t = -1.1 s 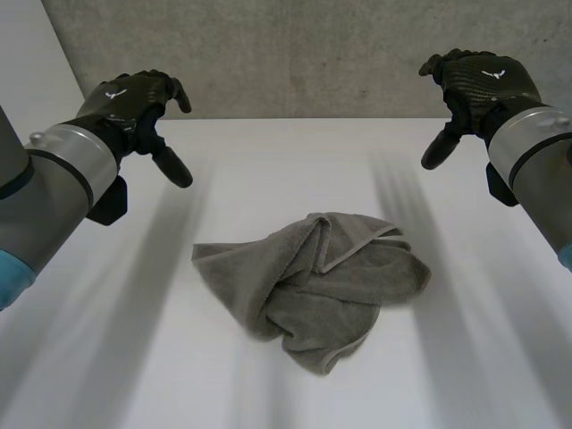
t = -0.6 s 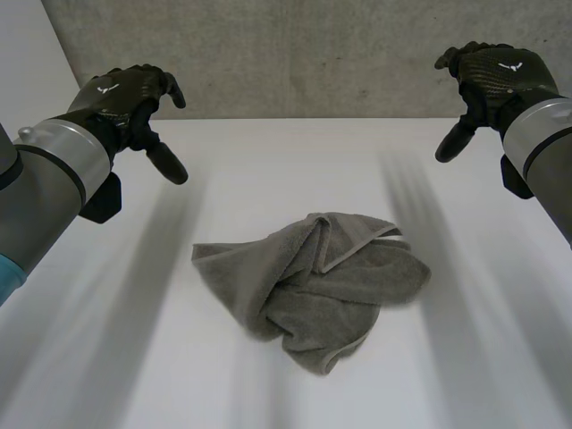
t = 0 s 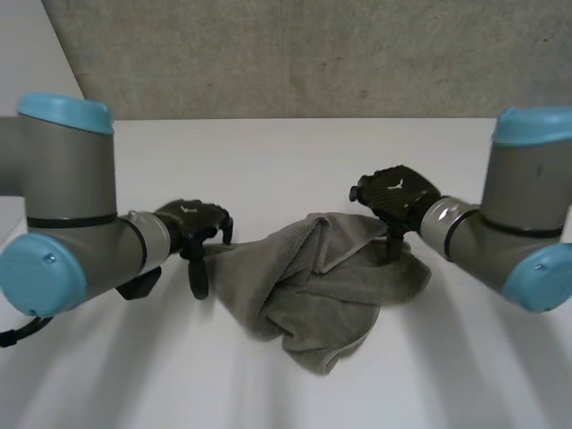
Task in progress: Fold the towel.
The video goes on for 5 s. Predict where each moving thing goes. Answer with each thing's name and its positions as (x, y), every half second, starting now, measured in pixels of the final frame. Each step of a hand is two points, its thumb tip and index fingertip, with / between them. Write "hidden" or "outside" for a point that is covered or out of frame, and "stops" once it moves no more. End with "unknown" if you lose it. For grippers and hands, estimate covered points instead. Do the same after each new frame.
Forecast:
gray towel: (316, 282) (316, 282) (311, 262) (300, 201) (278, 90) (274, 216) (283, 225) (284, 226) (286, 227) (280, 222) (290, 157)
left robot hand: (201, 296)/(227, 241) (211, 298)/(228, 259) (206, 231)/(216, 209) (179, 130)/(188, 116) (125, 77)/(133, 63) (146, 259)/(154, 235) (156, 293)/(168, 249) (150, 288)/(163, 256) (146, 275)/(158, 253) (136, 260)/(147, 241) (52, 69)/(61, 55)
right robot hand: (393, 258)/(352, 198) (377, 256)/(352, 215) (371, 195)/(349, 169) (374, 102)/(352, 83) (406, 80)/(387, 58) (443, 231)/(424, 211) (467, 242)/(453, 220) (460, 258)/(445, 232) (449, 285)/(431, 248) (452, 260)/(437, 239) outside

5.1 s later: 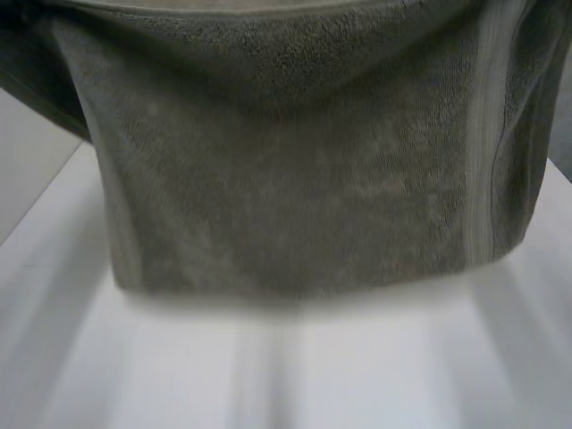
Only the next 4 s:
gray towel: (293, 141) (282, 185) (279, 94) (284, 203) (300, 218) (308, 229) (304, 232) stops
left robot hand: (31, 22)/(40, 9) (106, 116)/(114, 100) outside (115, 215)/(122, 197) (119, 184)/(124, 166) (156, 188)/(163, 163) (149, 187)/(160, 136) (152, 236)/(167, 178) (156, 273)/(172, 217)
right robot hand: outside (450, 99)/(433, 80) outside (469, 202)/(452, 183) (502, 181)/(484, 157) (468, 183)/(452, 147) (471, 172)/(453, 104) (437, 222)/(411, 169) (417, 239)/(393, 193)

